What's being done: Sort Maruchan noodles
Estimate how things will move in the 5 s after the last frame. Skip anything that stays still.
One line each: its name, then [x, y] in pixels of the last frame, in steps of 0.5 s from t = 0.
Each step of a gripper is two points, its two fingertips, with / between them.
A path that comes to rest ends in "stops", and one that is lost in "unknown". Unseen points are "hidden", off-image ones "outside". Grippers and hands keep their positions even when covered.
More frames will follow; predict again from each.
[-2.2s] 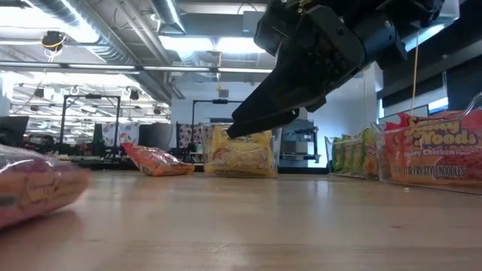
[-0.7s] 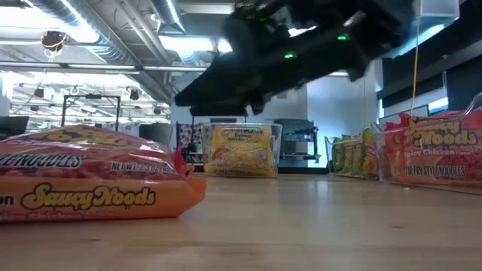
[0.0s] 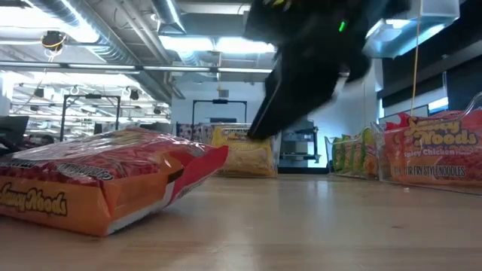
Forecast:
red and orange noodle packet: [104, 180] [104, 180] [104, 179] [107, 173] [111, 166] [116, 169] [123, 172] [162, 148] [247, 103] [374, 47] [446, 48]
robot's left gripper: outside [47, 113]/[26, 103] [39, 158]/[17, 158] [28, 188]/[4, 196] [27, 191]/[2, 200] [39, 184]/[18, 191] [56, 178]/[40, 185] [37, 159]/[14, 161] [4, 108]/outside [20, 111]/outside [56, 121]/[40, 115]
robot's right gripper: [252, 145]/[249, 142] [208, 95]/[213, 121] [159, 108]/[176, 150] [146, 132]/[168, 177] [130, 74]/[149, 145] [107, 109]/[141, 163] [106, 142]/[132, 178] [121, 142]/[129, 156] [228, 80]/[226, 87] [371, 26]/[363, 33] [450, 35]/[442, 38]

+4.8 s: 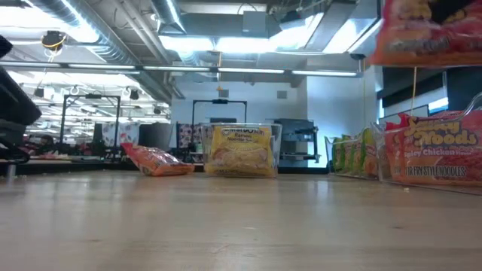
red and orange noodle packet: [437, 26] [455, 87] [462, 137] [463, 149] [467, 148] stops
red and orange noodle packet: [156, 161] [156, 161] [156, 161] [156, 161] [156, 161] [156, 161] [156, 161] [156, 161] [157, 164] [168, 166] [182, 169]
robot's left gripper: [44, 118]/[23, 111] [58, 122]/[43, 116] [78, 125]/[68, 121] [73, 129]/[61, 125] [86, 138]/[78, 136] [160, 86]/[166, 84] [154, 102]/[164, 106] [157, 145]/[166, 148] [151, 160]/[159, 163] [162, 155]/[165, 156] [189, 158]/[181, 159]
robot's right gripper: [435, 21]/[426, 26] [471, 89]/[461, 89] [470, 134]/[459, 133] [469, 150]/[451, 146] outside/[464, 89] [319, 32]/[309, 46] [316, 90]/[299, 93] [306, 101]/[290, 101] [300, 105]/[284, 107] [301, 74]/[281, 86] [327, 18]/[292, 50]

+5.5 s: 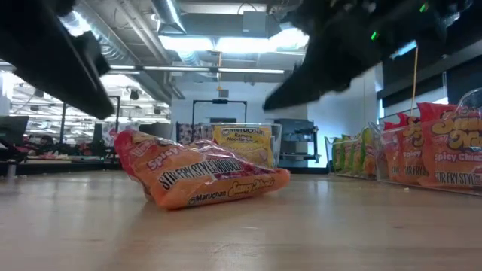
red and orange noodle packet: [196, 172] [206, 172] [217, 172] [227, 172] [237, 168] [243, 166] [246, 165] [252, 151] [292, 101] [370, 105] [448, 110]
robot's left gripper: [115, 120]/[99, 106] [143, 178]/[145, 179] [160, 164]/[167, 167] [172, 130]/[175, 128] [177, 190]/[180, 197] [182, 198]/[186, 206] [184, 197]/[189, 205] [183, 187]/[186, 194] [173, 157]/[173, 162] [179, 154]/[181, 159] [187, 153]/[191, 157]
robot's right gripper: [267, 100]/[265, 105] [277, 169]/[273, 167] [348, 143]/[317, 151] [267, 104]/[268, 120] [236, 144]/[247, 174] [233, 119]/[243, 165] [216, 147]/[231, 188] [218, 158]/[222, 173] [291, 79]/[287, 90] [416, 19]/[408, 31] outside

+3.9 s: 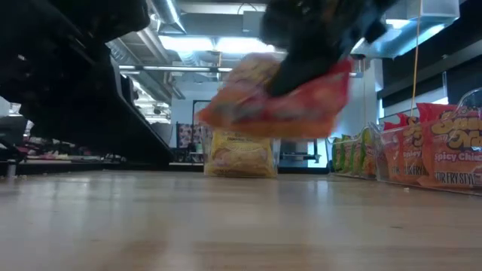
red and orange noodle packet: [276, 100] [354, 104] [432, 109] [479, 121] [477, 144] stops
robot's left gripper: [173, 158]/[173, 163] [176, 155]/[177, 160] [185, 154]/[188, 158] [190, 153]/[194, 157] [190, 155]/[194, 159] [194, 110]/[197, 108] [211, 82]/[208, 80] [165, 72]/[165, 71] [144, 83]/[144, 82] [142, 77]/[142, 76] [142, 78]/[141, 77]
robot's right gripper: [263, 100]/[261, 110] [388, 27]/[380, 38] outside outside outside outside/[472, 88] [386, 54]/[370, 67] [347, 53]/[347, 54] [360, 44]/[359, 44] [387, 38]/[387, 38] [389, 50]/[389, 51]

